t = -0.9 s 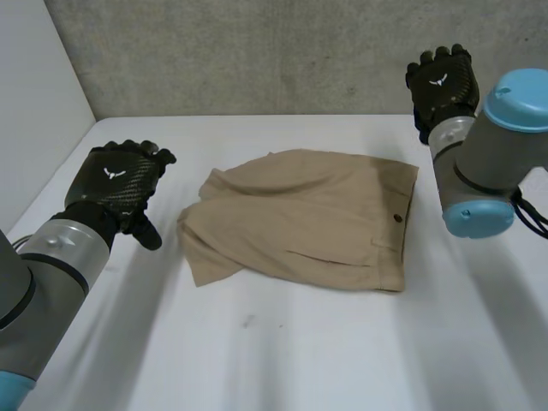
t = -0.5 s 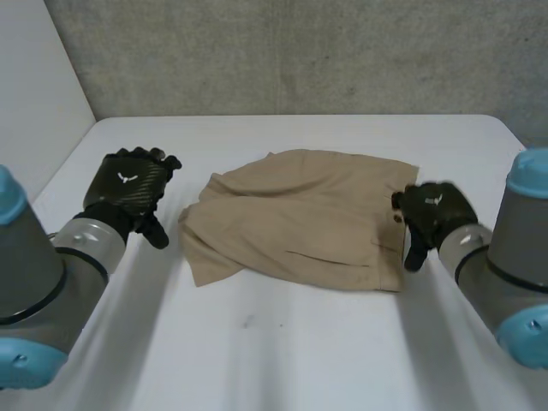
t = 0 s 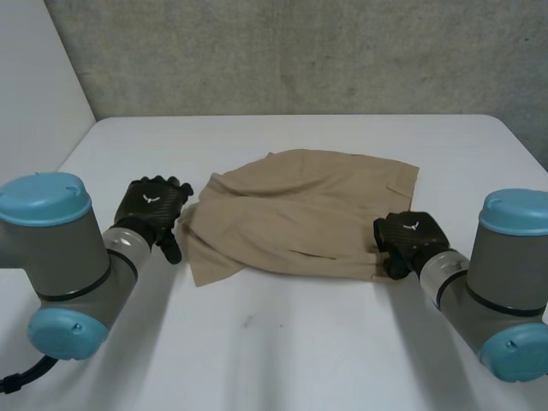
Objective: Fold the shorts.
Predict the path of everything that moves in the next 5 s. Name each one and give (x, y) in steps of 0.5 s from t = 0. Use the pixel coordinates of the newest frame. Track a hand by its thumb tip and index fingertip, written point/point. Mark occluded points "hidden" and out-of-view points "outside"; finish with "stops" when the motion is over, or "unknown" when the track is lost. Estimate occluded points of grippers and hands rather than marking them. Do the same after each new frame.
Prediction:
khaki shorts: (304, 215) (307, 211) (319, 223) (317, 229) (303, 224) (290, 219) (289, 241) (307, 242) (321, 243) (319, 247) (316, 247)
left black robot hand: (175, 259)/(190, 192) (183, 268)/(196, 215) (209, 290)/(225, 234) (218, 313)/(235, 259) (171, 257)/(182, 216) (123, 201)/(129, 173) (115, 200)/(118, 184) (177, 195)/(185, 165) (224, 197)/(236, 149) (209, 229)/(223, 147) (204, 268)/(219, 181)
right black robot hand: (393, 273)/(381, 246) (438, 242)/(428, 216) (461, 239)/(451, 214) (458, 245)/(449, 221) (475, 220)/(464, 197) (491, 195)/(479, 172) (497, 197)/(482, 174) (455, 201)/(441, 169) (423, 214)/(410, 170) (432, 263)/(420, 199) (436, 283)/(426, 248)

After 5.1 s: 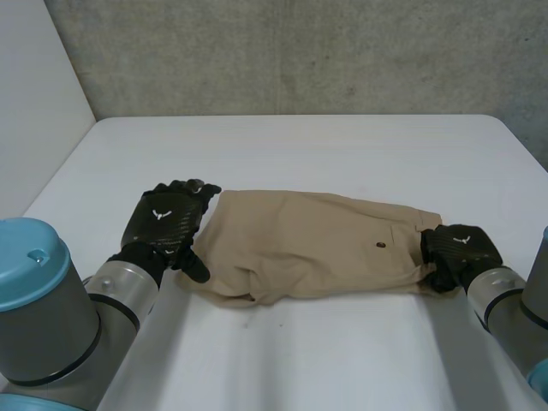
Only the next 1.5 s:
khaki shorts: (315, 247) (360, 255) (307, 253) (295, 264)
left black robot hand: (204, 277)/(218, 189) (200, 272)/(215, 184) (205, 251)/(219, 160) (214, 219)/(227, 128)
right black robot hand: (437, 285)/(426, 259) (486, 218)/(467, 184) (307, 198)/(271, 186) (318, 224)/(283, 142)

